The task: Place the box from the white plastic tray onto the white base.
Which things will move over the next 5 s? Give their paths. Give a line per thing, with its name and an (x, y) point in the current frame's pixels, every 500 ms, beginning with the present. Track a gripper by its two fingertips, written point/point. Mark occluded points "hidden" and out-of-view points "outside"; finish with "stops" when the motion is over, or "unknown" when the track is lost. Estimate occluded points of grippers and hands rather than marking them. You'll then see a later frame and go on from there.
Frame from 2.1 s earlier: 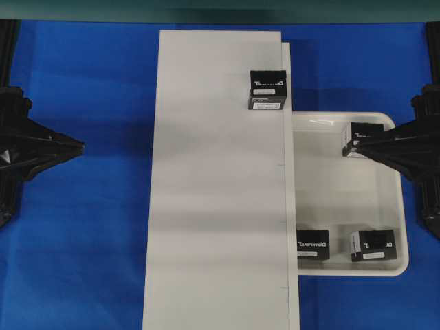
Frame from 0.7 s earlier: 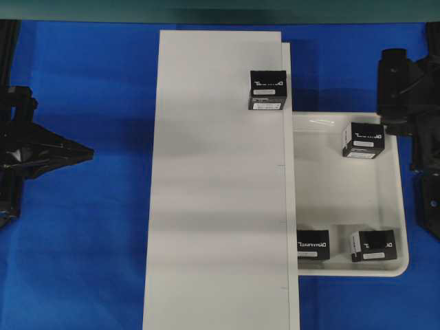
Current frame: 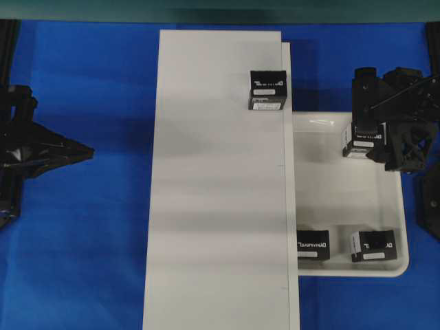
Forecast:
black box with white labels: (363, 140) (363, 140) (363, 140) (363, 140) (366, 144) (371, 150) (376, 138) (326, 140) (299, 140) (282, 141) (272, 142)
robot's right gripper: (371, 161)/(369, 114) (370, 163)/(369, 119) (368, 163)/(366, 120) (367, 165)/(365, 122) (364, 164)/(363, 128) (371, 168)/(373, 141) (379, 155)/(379, 123) (329, 158)/(329, 126) (294, 158)/(293, 126) (275, 159)/(274, 128) (269, 161)/(268, 131)

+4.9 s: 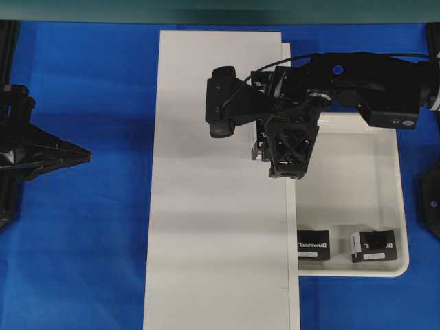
robot's left gripper: (81, 160)/(81, 160) (82, 161)/(82, 161) (82, 162)/(82, 162) (83, 164)/(82, 164) (82, 167)/(82, 167) (82, 167)/(82, 168) (81, 172)/(81, 172) (80, 171)/(80, 171) stops
robot's right gripper: (269, 161)/(269, 130) (268, 165)/(267, 135) (267, 166)/(266, 136) (266, 167)/(266, 137) (265, 171)/(264, 131) (265, 176)/(264, 130) (266, 172)/(264, 123) (279, 158)/(278, 103) (320, 154)/(320, 95) (385, 150)/(386, 86) (431, 159)/(432, 96)

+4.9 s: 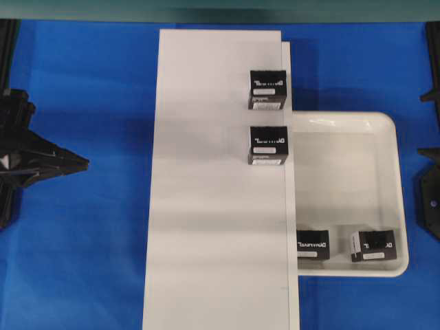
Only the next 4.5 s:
robot's left gripper: (79, 169)/(79, 169) (79, 169)/(79, 169) (86, 172)/(86, 172) stops
robot's right gripper: (424, 157)/(425, 94) outside outside (436, 167)/(437, 106) (434, 171)/(434, 111) (431, 174)/(431, 114) stops

